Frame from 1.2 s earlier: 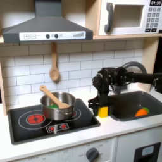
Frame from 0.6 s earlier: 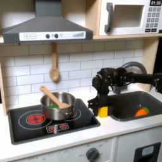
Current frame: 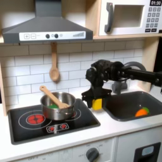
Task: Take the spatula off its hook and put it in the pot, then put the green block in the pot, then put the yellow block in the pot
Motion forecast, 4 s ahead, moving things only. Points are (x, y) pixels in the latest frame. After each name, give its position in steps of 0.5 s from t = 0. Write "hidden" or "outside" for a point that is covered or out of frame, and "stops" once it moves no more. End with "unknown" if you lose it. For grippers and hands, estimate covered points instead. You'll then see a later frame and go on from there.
yellow block: (97, 104) (85, 95) (75, 91) (70, 94) (67, 97) (66, 102) (67, 104) stops
gripper: (96, 103) (84, 93) (73, 90) (68, 93) (65, 96) (65, 101) (67, 100) (71, 87) (72, 85)

